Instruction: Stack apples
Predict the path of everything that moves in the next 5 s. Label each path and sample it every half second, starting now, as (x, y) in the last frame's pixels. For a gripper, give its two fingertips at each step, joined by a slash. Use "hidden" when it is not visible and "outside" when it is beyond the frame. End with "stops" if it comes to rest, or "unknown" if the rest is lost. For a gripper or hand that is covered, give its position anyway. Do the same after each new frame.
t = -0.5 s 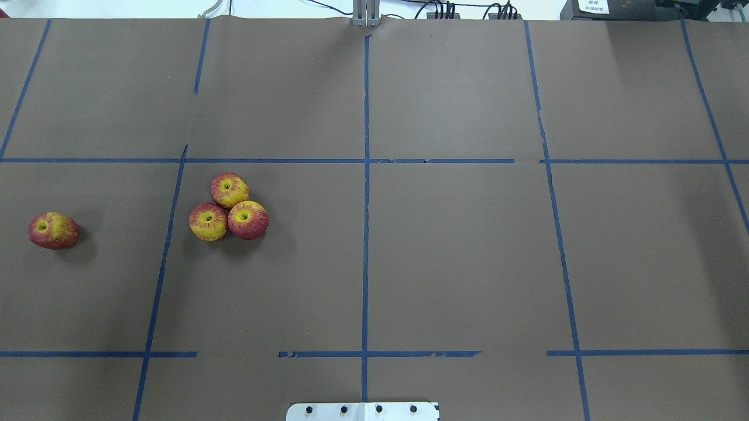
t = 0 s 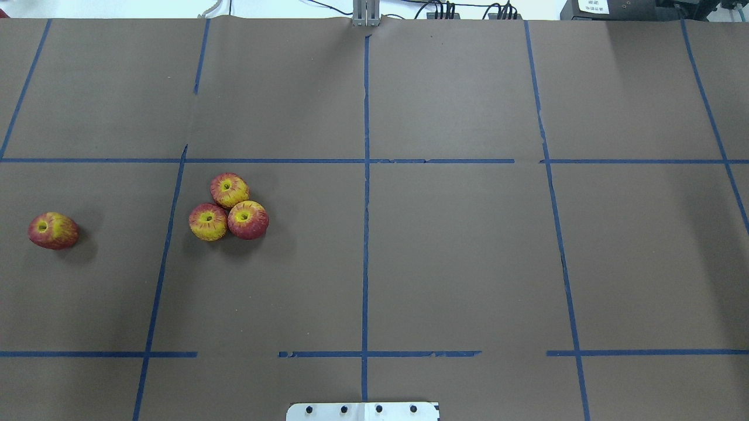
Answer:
red-yellow apple: (54, 230) (54, 230) (54, 230) (54, 230) (54, 230) (54, 230) (54, 230) (54, 230) (88, 218) (140, 200) (193, 208)
robot's left gripper: outside outside (3, 201)/(43, 206) (18, 215)/(57, 219) (21, 220)/(60, 225) (30, 226)/(68, 232) (35, 228)/(73, 233) (37, 229)/(72, 234) (58, 217)/(87, 221) (132, 203)/(162, 201) (202, 212)/(233, 208)

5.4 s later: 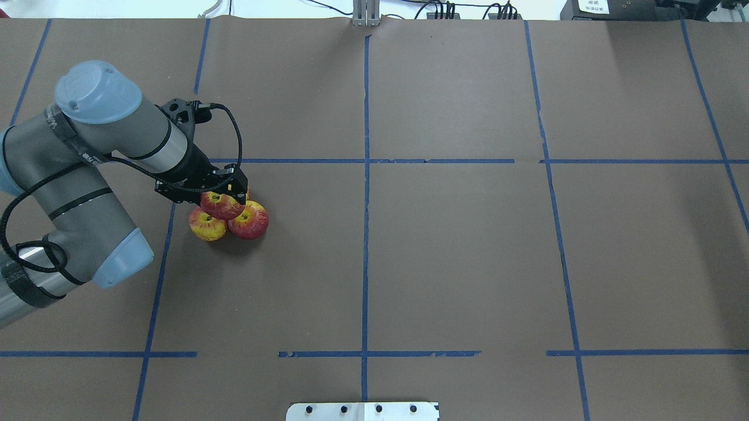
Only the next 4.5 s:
robot's left gripper: (209, 205)/(241, 201) (206, 204)/(238, 200) (209, 210)/(241, 206) (206, 211)/(241, 207) (195, 207)/(239, 203) (123, 184)/(171, 180) outside/(14, 191) outside outside outside

